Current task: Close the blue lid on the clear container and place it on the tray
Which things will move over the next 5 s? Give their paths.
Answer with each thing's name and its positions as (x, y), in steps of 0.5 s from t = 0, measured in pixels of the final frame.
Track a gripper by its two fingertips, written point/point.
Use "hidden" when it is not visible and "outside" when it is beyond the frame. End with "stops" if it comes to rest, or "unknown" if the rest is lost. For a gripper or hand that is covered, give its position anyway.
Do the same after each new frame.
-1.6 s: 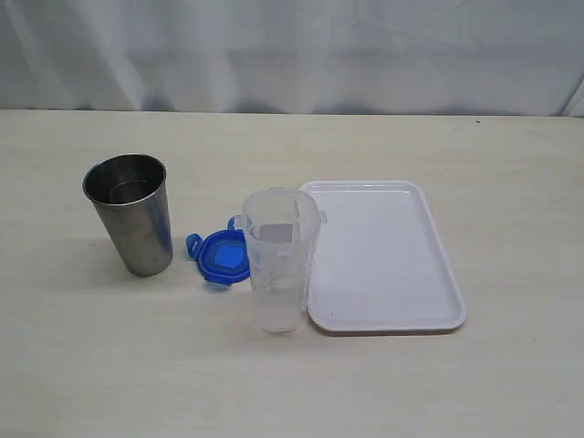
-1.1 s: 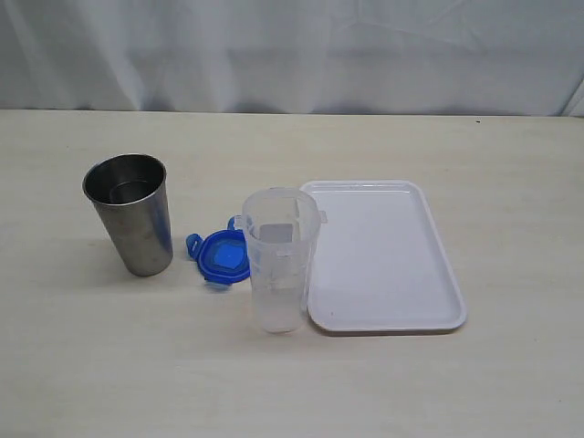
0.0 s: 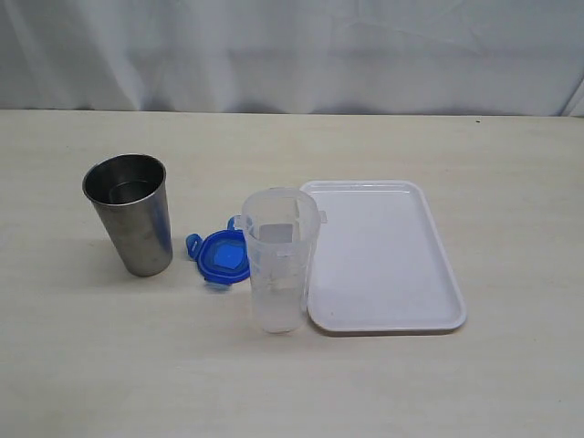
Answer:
robot's left gripper: outside (11, 195)/(98, 228) (77, 209)/(145, 244) (103, 197)/(164, 230) (120, 185)/(176, 222) (123, 185)/(179, 222) (126, 183)/(181, 219) (126, 184)/(181, 219) (125, 185)/(180, 216) (126, 184)/(181, 218) (134, 189)/(175, 216)

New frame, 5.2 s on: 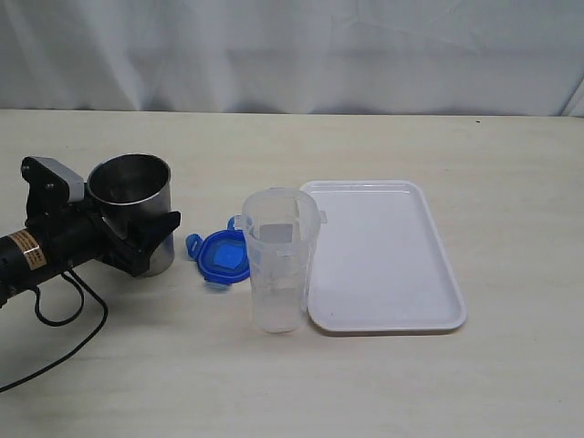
stainless steel cup: (133, 214) (133, 203) (132, 193) (156, 134) (211, 115) (239, 129) (247, 134) (250, 134) (251, 135) (250, 137) (248, 139)
robot's left gripper: (137, 191)/(178, 218) (138, 190)/(178, 217) (139, 167)/(180, 198) (154, 105)/(194, 134) (222, 84)/(258, 124) (251, 105)/(282, 158) (258, 105)/(280, 171) (260, 103)/(278, 172) (259, 97)/(275, 167) (259, 95)/(274, 166) (256, 99)/(268, 170)

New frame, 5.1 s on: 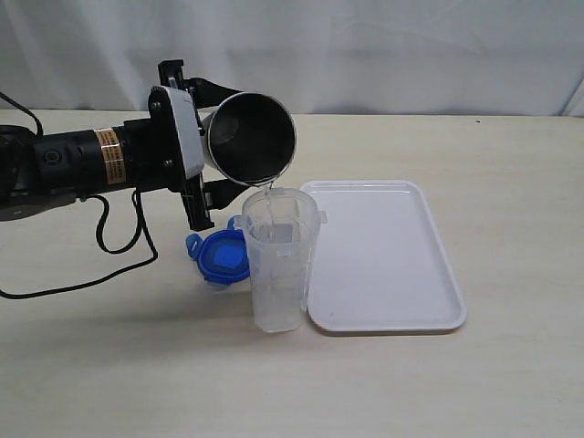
stainless steel cup: (248, 140) (248, 141) (248, 142) (248, 142) (247, 142) (246, 138) (232, 127) (167, 87) (152, 82) (169, 102) (179, 110)
robot's left gripper: (257, 99)/(268, 170) (257, 99)/(267, 170) (257, 99)/(267, 170) (258, 99)/(267, 170) (256, 101)/(265, 171) (255, 103)/(263, 173) (245, 102)/(264, 168) (159, 64)/(209, 89) (143, 66)/(188, 75) (165, 91)/(205, 100) (174, 93)/(212, 107)

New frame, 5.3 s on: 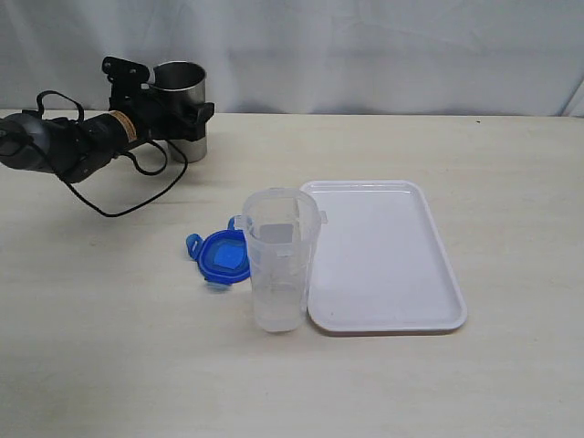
robot's left gripper: (176, 94)/(214, 107) (175, 96)/(213, 108) (178, 98)/(215, 110) (178, 102)/(225, 118) (183, 114)/(229, 133) (146, 134)/(193, 152) (44, 119)/(115, 138) outside (9, 124)/(98, 126) (71, 179)/(143, 198) (145, 222)/(184, 217)

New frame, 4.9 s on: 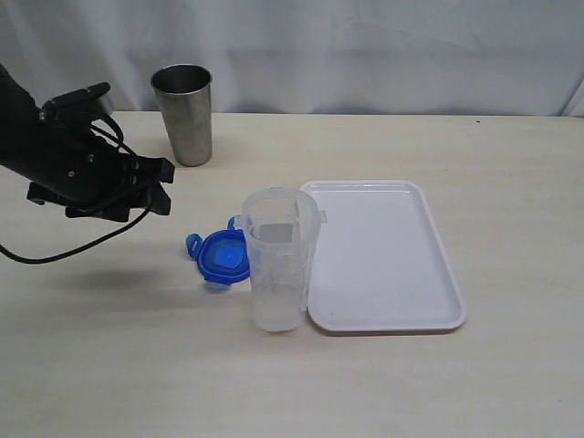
blue lid: (224, 255) (224, 255) (224, 255) (224, 255) (226, 256) (230, 257) (233, 258) (231, 262) (223, 245) (210, 190) (215, 116)
robot's left gripper: (134, 211)/(174, 206) (152, 235)/(189, 231) (156, 235)/(193, 233) (171, 251)/(206, 254) (188, 248)/(212, 250) (191, 241)/(214, 244) (196, 236)/(217, 242) (202, 246)/(214, 249) (206, 240)/(208, 241) (197, 166)/(199, 167) (174, 71)/(176, 73)

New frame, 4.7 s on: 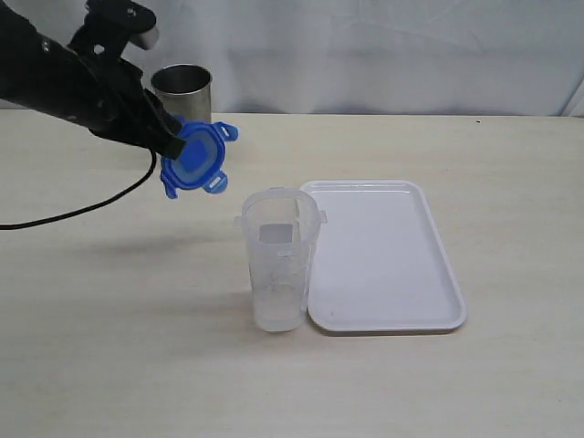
blue lid: (195, 157) (228, 89) (257, 78) (264, 64) (201, 34) (130, 15) (114, 6) hidden hidden hidden (244, 59)
robot's left gripper: (180, 130)/(182, 132) (207, 61)/(209, 63) (253, 42)/(254, 46) (260, 16)/(261, 20) outside outside outside outside outside outside (207, 24)/(208, 28)

